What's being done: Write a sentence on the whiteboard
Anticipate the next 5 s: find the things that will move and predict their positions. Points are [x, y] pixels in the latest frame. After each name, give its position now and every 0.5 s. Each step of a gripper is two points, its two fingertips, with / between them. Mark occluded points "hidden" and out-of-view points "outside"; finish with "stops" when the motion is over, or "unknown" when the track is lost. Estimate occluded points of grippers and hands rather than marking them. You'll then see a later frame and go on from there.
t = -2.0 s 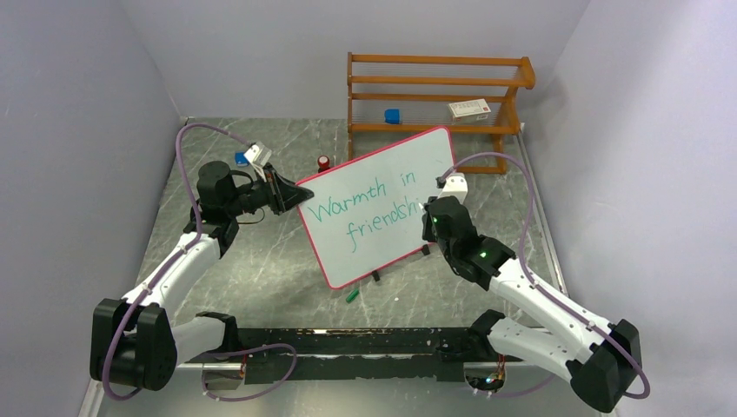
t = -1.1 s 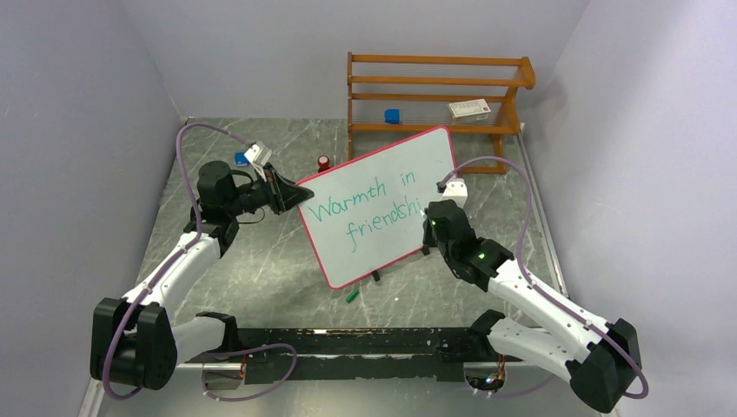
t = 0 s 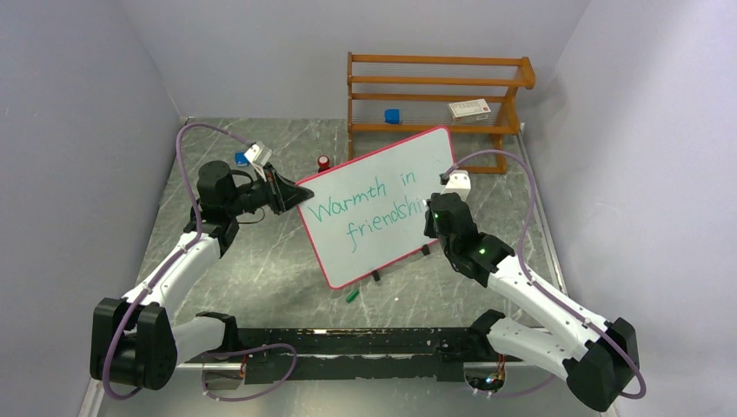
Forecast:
white marker pen: [438, 212] [438, 215] [439, 226] [440, 227] [441, 219] [439, 211] [443, 209] [444, 213] [442, 218] [440, 222] [447, 219]
robot's right gripper: [429, 212]/[432, 212] [429, 212]/[432, 212] [431, 227]/[434, 228] [432, 233]/[434, 233] [432, 218]/[435, 219] [430, 211]/[433, 211] [434, 208]/[436, 208] [434, 214]/[436, 214] [432, 219]/[435, 219] [432, 223]/[435, 223] [440, 220]/[443, 220]

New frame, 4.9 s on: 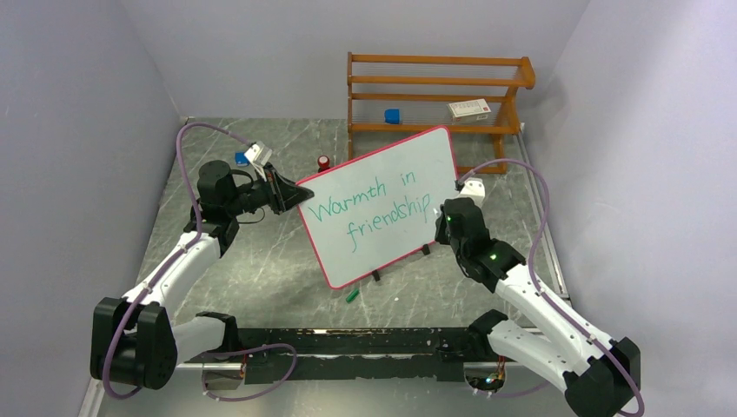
white marker pen: [447, 220] [447, 214] [447, 214] [456, 212] [463, 211] stops
robot's left gripper: [311, 192]/[312, 193] [311, 192]/[312, 193] [311, 192]/[312, 193] [312, 183]/[314, 185] [288, 174]/[308, 183] [279, 184]/[305, 197] [308, 237]/[329, 253] [332, 272]/[353, 292] [339, 286]/[351, 298] [349, 291]/[358, 299] [355, 291]/[360, 297]
robot's right gripper: [440, 221]/[442, 221] [439, 214]/[442, 214] [440, 214]/[443, 214] [455, 207]/[458, 208] [458, 210]/[461, 211] [462, 211]/[465, 211] stops

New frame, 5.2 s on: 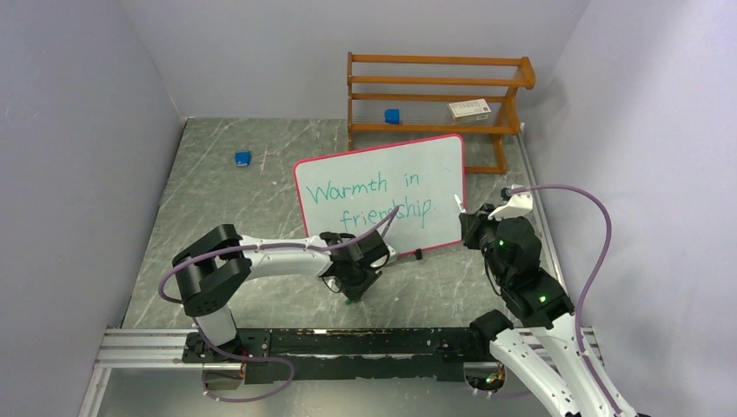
white marker pen: [466, 214] [465, 214] [454, 213] [431, 209] [408, 204] [392, 202] [372, 203] [371, 202] [373, 201] stops
green marker cap: [351, 298] [350, 300] [352, 282] [355, 237] [345, 189] [345, 184] [346, 181] [347, 179] [352, 179] [357, 179] [361, 179]
robot's left gripper: [353, 294]/[358, 300] [353, 296]/[355, 298] [356, 286]/[357, 287] [355, 222]/[356, 222] [344, 185]/[345, 185] [344, 175]/[345, 174] [343, 176]/[344, 175] [345, 175]/[345, 174] [349, 177]/[349, 176] [358, 179]/[358, 179] [363, 177]/[363, 176]
robot's right gripper: [463, 214]/[466, 214] [463, 214]/[466, 214] [456, 215]/[459, 215] [429, 210]/[432, 210] [411, 209]/[413, 208] [377, 222]/[378, 220] [379, 211]/[380, 210] [378, 211]/[379, 209] [378, 210]/[379, 208] [378, 204]/[379, 203] [378, 201]/[380, 200]

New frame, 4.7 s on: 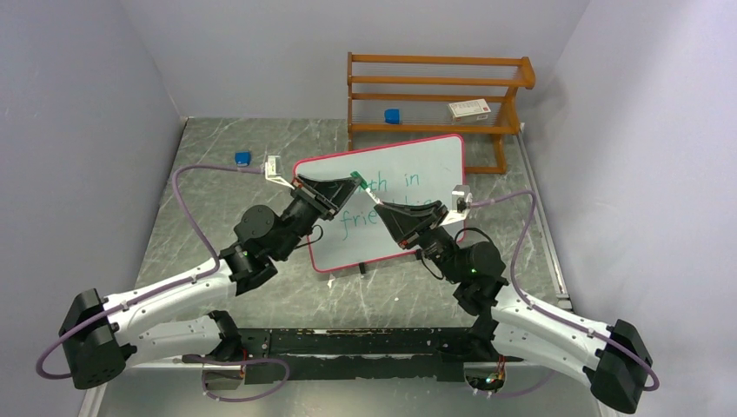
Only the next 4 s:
white marker pen: [377, 200] [379, 199] [381, 197] [409, 188] [472, 197] [488, 230] [487, 246] stops
green marker cap: [359, 180] [363, 179] [366, 176] [399, 168] [472, 177] [492, 211] hidden [496, 236] [496, 236]
robot's left gripper: [360, 179]/[360, 178] [364, 178]/[365, 178] [360, 188]/[360, 188] [320, 170]/[333, 173] [249, 165]/[281, 164] [216, 193]/[256, 189] [208, 193]/[248, 188] [202, 195]/[243, 189] [168, 195]/[212, 190]
robot's right gripper: [378, 203]/[379, 202] [380, 201]/[381, 200] [378, 207]/[379, 206] [410, 184]/[412, 184] [479, 189]/[482, 191] [487, 226]/[489, 228] [487, 239]/[491, 244] [491, 214]/[513, 241] [520, 196]/[554, 217]

